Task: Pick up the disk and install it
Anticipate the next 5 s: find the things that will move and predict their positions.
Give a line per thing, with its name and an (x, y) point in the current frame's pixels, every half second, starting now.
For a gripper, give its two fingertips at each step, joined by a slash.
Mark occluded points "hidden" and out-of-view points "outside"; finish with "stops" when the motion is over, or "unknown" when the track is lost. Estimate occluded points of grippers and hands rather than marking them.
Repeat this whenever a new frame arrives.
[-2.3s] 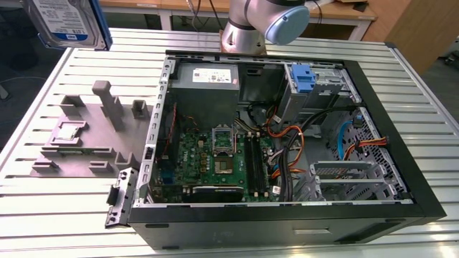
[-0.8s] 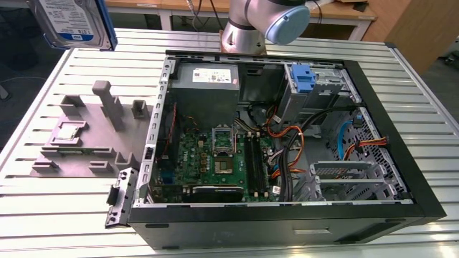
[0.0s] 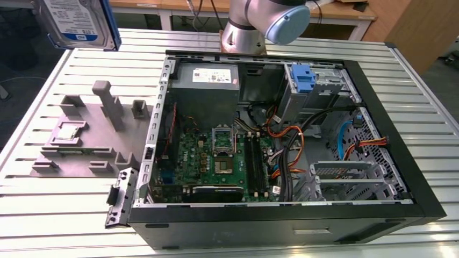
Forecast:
hard disk in blue caddy: (75, 18) (78, 18) (80, 18) (81, 18) (82, 18) (82, 18) (82, 18) (82, 19) (79, 20) (83, 22) (90, 22)

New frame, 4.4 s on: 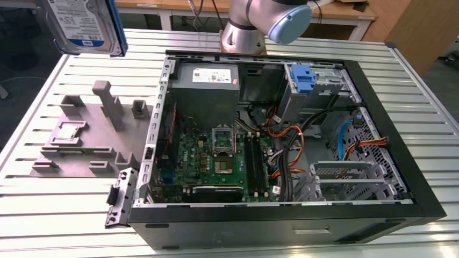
hard disk in blue caddy: (82, 21) (88, 22) (93, 22) (95, 22) (96, 22) (98, 22) (100, 22) (101, 22) stops

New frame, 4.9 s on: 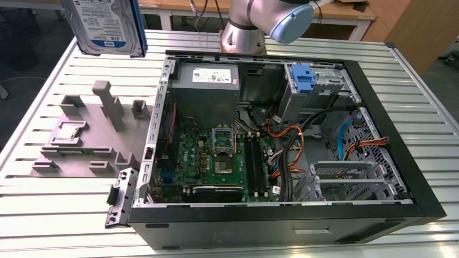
hard disk in blue caddy: (104, 22) (106, 22) (109, 23) (111, 23) (111, 24) (109, 26) (113, 27) (118, 27) (124, 28) (131, 28) (136, 28)

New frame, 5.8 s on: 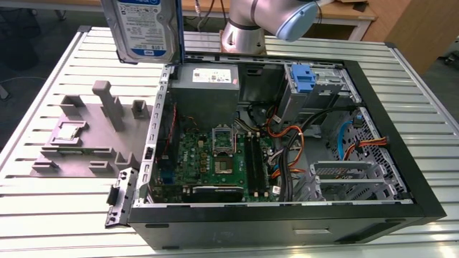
hard disk in blue caddy: (144, 28) (146, 29) (145, 32) (143, 35) (146, 35) (150, 34) (153, 35) (164, 35) (174, 36) stops
gripper: outside outside (113, 6)/(117, 2) (110, 12)/(115, 6) (114, 13)/(119, 7) (118, 13)/(123, 7) (122, 15)/(127, 9) (134, 15)/(138, 10) (146, 16)/(150, 11) stops

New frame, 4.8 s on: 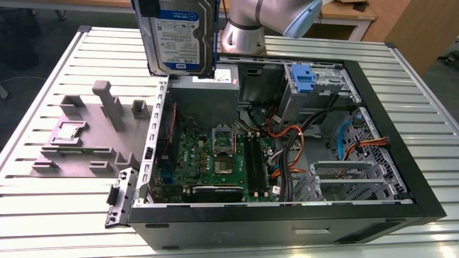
hard disk in blue caddy: (177, 36) (178, 36) (179, 36) (183, 37) (187, 38) (191, 38) (197, 40) (209, 40) stops
gripper: (150, 16)/(153, 11) (150, 16)/(154, 11) (152, 17)/(156, 11) (156, 18)/(160, 13) (161, 20)/(164, 14) (165, 21)/(168, 15) (172, 23)/(175, 17) (186, 24)/(188, 18) stops

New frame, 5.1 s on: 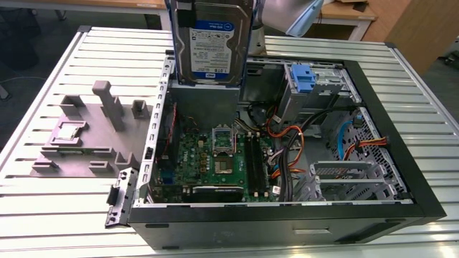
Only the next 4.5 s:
hard disk in blue caddy: (211, 42) (221, 42) (230, 43) (238, 43) (245, 44) (245, 44) (245, 45) (245, 45) stops
gripper: (186, 27)/(189, 20) (198, 28)/(200, 21) (209, 29)/(210, 23) (217, 30)/(218, 24) (224, 32)/(225, 24) (224, 32)/(225, 24) (224, 32)/(225, 25) (225, 33)/(225, 26) (225, 35)/(226, 28) (225, 37)/(226, 30)

